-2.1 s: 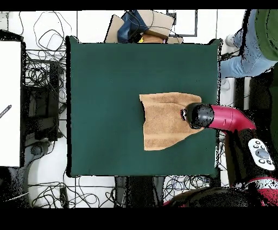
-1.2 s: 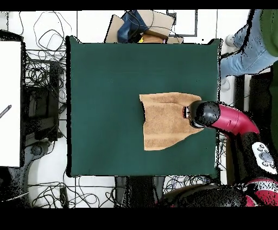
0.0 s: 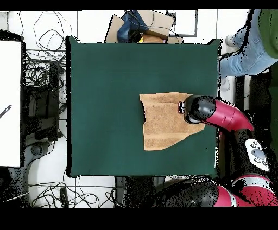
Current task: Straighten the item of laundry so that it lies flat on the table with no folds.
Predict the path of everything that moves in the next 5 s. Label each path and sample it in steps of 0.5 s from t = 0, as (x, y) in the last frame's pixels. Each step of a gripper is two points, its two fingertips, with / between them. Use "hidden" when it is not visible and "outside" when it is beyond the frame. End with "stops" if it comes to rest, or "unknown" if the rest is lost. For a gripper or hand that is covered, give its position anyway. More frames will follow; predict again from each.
gripper: (184, 108)/(192, 108) (183, 108)/(191, 108) (184, 109)/(193, 109) (181, 108)/(189, 108) (175, 106)/(184, 106) (171, 107)/(180, 106) (171, 108)/(179, 108) (171, 109)/(179, 109) (175, 110)/(179, 110) (179, 110)/(179, 110) (180, 110)/(180, 110)

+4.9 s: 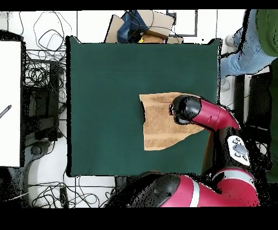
tan towel: (169, 118) (169, 118) (169, 118) (169, 118) (169, 117) (167, 115) (164, 113) (162, 112) (165, 112) stops
gripper: (180, 110)/(180, 110) (178, 111)/(178, 111) (174, 112)/(174, 112) (174, 112)/(174, 112) (174, 111)/(174, 111) (172, 108)/(172, 108) (166, 105)/(166, 105) (165, 104)/(165, 104) (173, 106)/(173, 106) (190, 117)/(190, 117) (190, 122)/(190, 122)

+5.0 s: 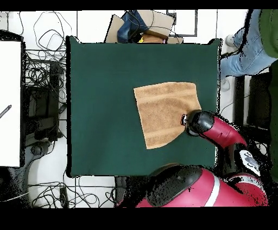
gripper: (190, 122)/(190, 122) (187, 120)/(187, 120) (185, 118)/(185, 118) (184, 117)/(184, 117) (180, 120)/(180, 120) (185, 125)/(185, 125) (189, 130)/(189, 130) (189, 129)/(195, 131) (189, 129)/(196, 131) (189, 128)/(197, 130) (193, 126)/(200, 128)

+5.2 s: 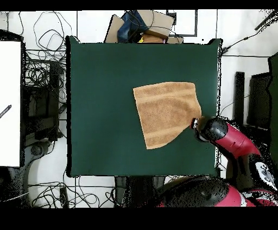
gripper: (196, 124)/(204, 126) (201, 124)/(209, 126) (200, 125)/(208, 127) (199, 124)/(207, 127) (198, 123)/(206, 126) (195, 121)/(203, 124) (193, 117)/(201, 119) (193, 117)/(201, 119) (193, 116)/(201, 118) stops

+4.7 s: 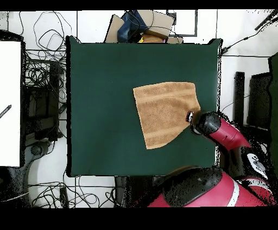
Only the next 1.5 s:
gripper: (191, 116)/(199, 118) (191, 116)/(199, 118) (191, 116)/(197, 117) (194, 116)/(194, 116)

